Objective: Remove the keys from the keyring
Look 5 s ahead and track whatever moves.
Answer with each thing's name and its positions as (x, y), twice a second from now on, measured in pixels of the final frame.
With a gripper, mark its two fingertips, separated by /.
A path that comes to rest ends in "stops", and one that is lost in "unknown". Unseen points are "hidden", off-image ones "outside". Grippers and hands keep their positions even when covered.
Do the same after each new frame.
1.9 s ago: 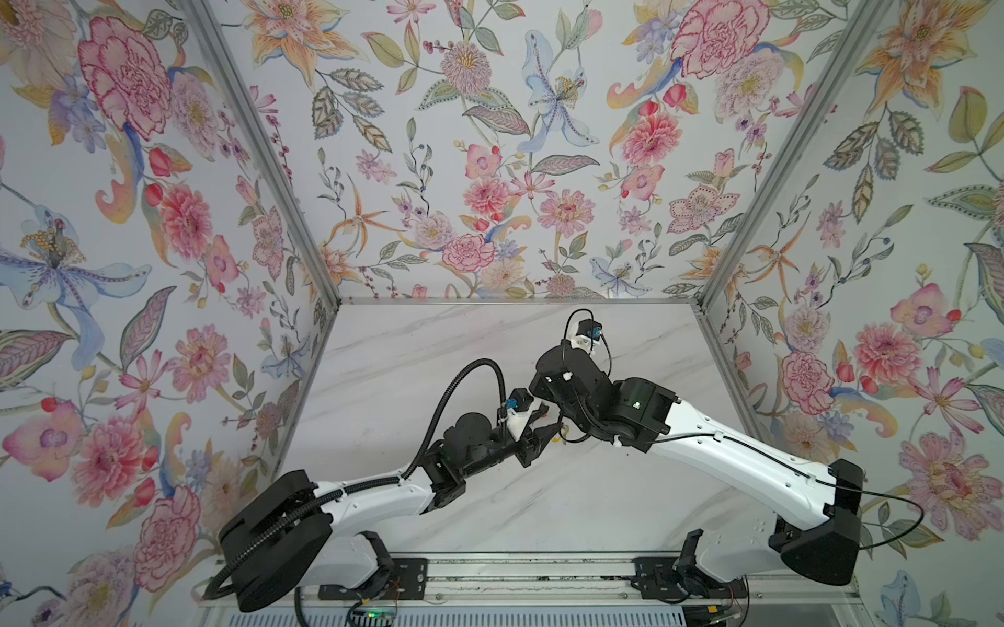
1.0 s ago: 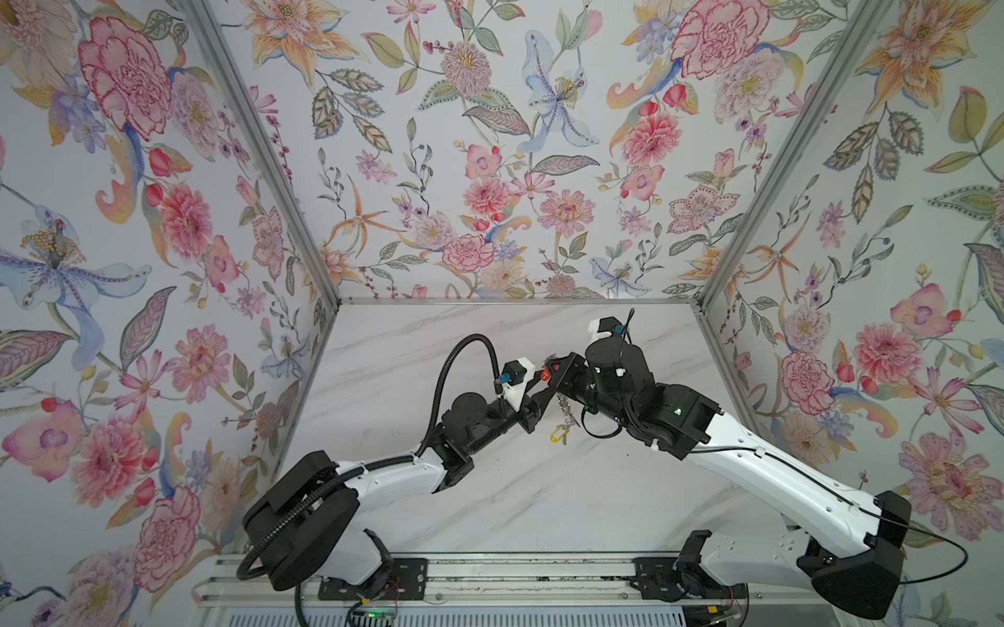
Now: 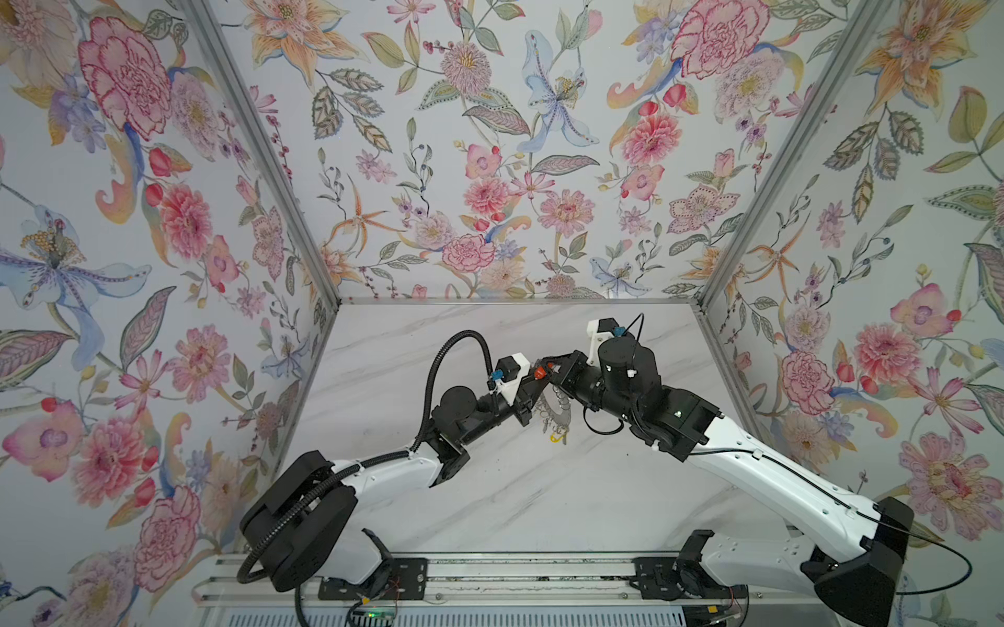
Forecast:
robot's left gripper: (548, 368)/(552, 373) (549, 366)/(554, 372) (548, 364)/(550, 367) (542, 358)/(549, 366) (543, 356)/(551, 365) (546, 356)/(549, 359) (539, 349)/(550, 360) (539, 353)/(552, 368) (530, 356)/(544, 372) (520, 361)/(536, 377) (541, 393)/(550, 406)

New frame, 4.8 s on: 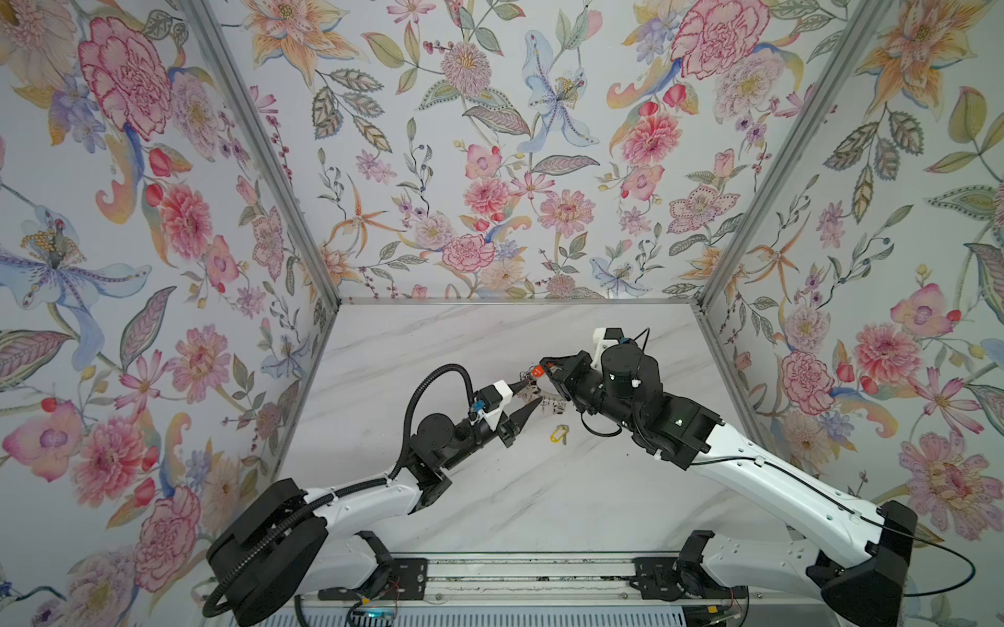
robot's left gripper: (530, 383)/(542, 398) (544, 385)/(554, 397) (544, 370)/(555, 382) (542, 362)/(554, 373) (543, 359)/(551, 366) (546, 363)/(546, 363) (547, 366)/(547, 366) stops

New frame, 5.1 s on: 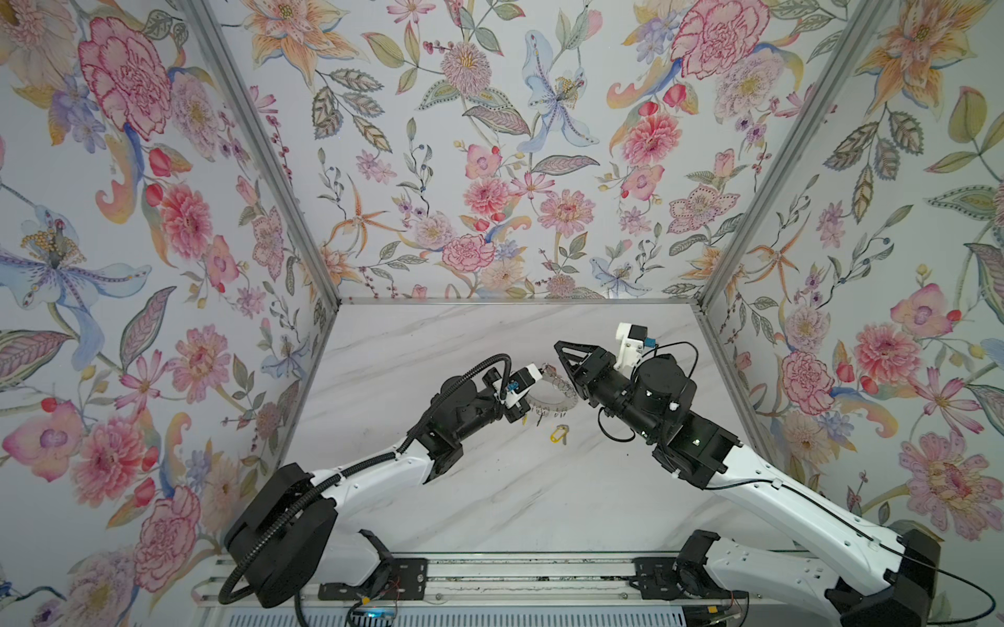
large metal keyring with tags: (549, 393) (549, 400) (551, 411) (545, 416) (543, 414) (544, 412) (542, 417) (538, 422) (536, 421) (539, 418) (545, 416)
robot's right gripper: (556, 345)/(560, 355) (561, 364)/(576, 353) (561, 382)/(568, 365) (546, 389)/(549, 373) (543, 393)/(545, 381) (548, 387)/(549, 380) (556, 387)/(559, 375) (546, 399)/(549, 385) (540, 400)/(541, 391) (546, 393)/(546, 392) (548, 392)/(548, 391)

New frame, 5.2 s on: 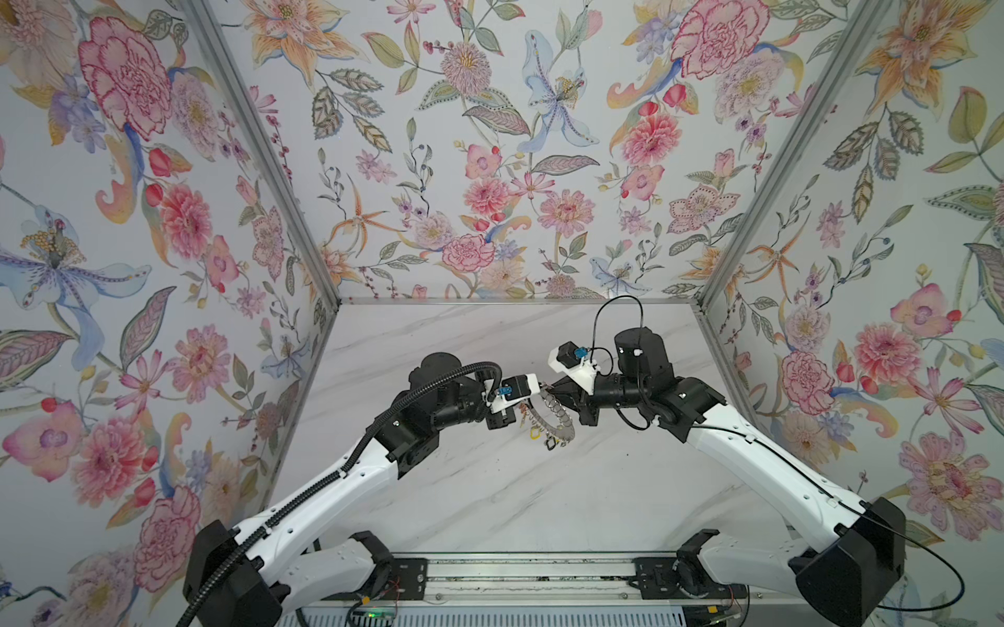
large metal keyring with tags: (547, 415) (552, 415) (550, 425) (549, 431) (553, 432) (556, 433) (557, 430) (563, 430) (563, 426) (562, 418) (559, 417)
key with red tag: (543, 387) (547, 387) (552, 393) (553, 398) (553, 401) (554, 404) (554, 405) (555, 406) hidden hidden hidden
robot's left gripper: (540, 385)/(540, 385) (540, 384)/(540, 384) (539, 380)/(542, 387) (542, 373)/(547, 390) (550, 382)/(552, 397) (555, 396)/(556, 401) (557, 396)/(558, 400) (561, 393)/(562, 399) (564, 394)/(564, 395) (560, 384)/(560, 385) (558, 379)/(558, 379)
robot's right gripper: (542, 394)/(542, 393) (551, 390)/(551, 389) (554, 392)/(554, 392) (553, 394)/(553, 393) (555, 396)/(555, 396) (557, 393)/(557, 392) (558, 391)/(559, 391) (560, 388)/(561, 388) (563, 388)/(563, 388) stops

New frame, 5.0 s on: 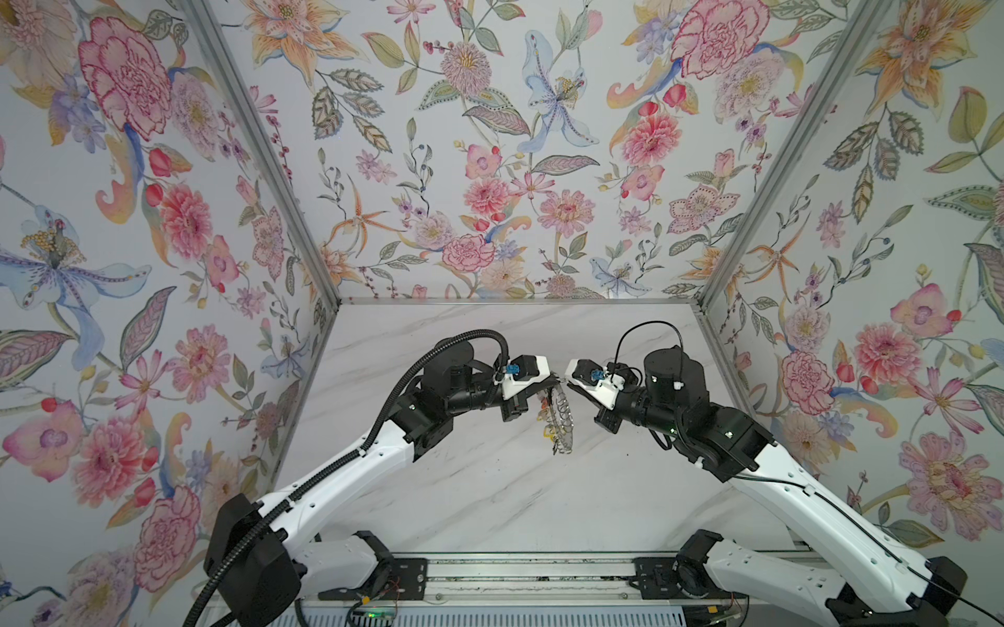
large metal keyring with tags: (559, 417) (561, 411) (558, 411) (526, 409) (507, 407) (503, 407) (503, 399) (517, 374) (510, 383) stops
key with red tag: hidden hidden (590, 381) (589, 401) (583, 420) (577, 431) (573, 439) stops
robot's left gripper: (558, 379)/(558, 379) (563, 374)/(563, 374) (557, 373)/(557, 373) (517, 382)/(517, 382) (500, 377)/(500, 377) (492, 384)/(492, 384) (489, 385)/(490, 385) (498, 371)/(498, 371) (492, 400)/(492, 400) (462, 370)/(495, 387) (382, 383)/(421, 389)
robot's right gripper: (569, 384)/(569, 384) (559, 386)/(559, 385) (577, 386)/(577, 386) (586, 401)/(586, 401) (573, 426)/(573, 426) (566, 435)/(574, 434) (578, 414)/(597, 408) (592, 406)/(612, 401) (590, 409)/(610, 404) (601, 401)/(631, 392) (620, 407)/(656, 400)

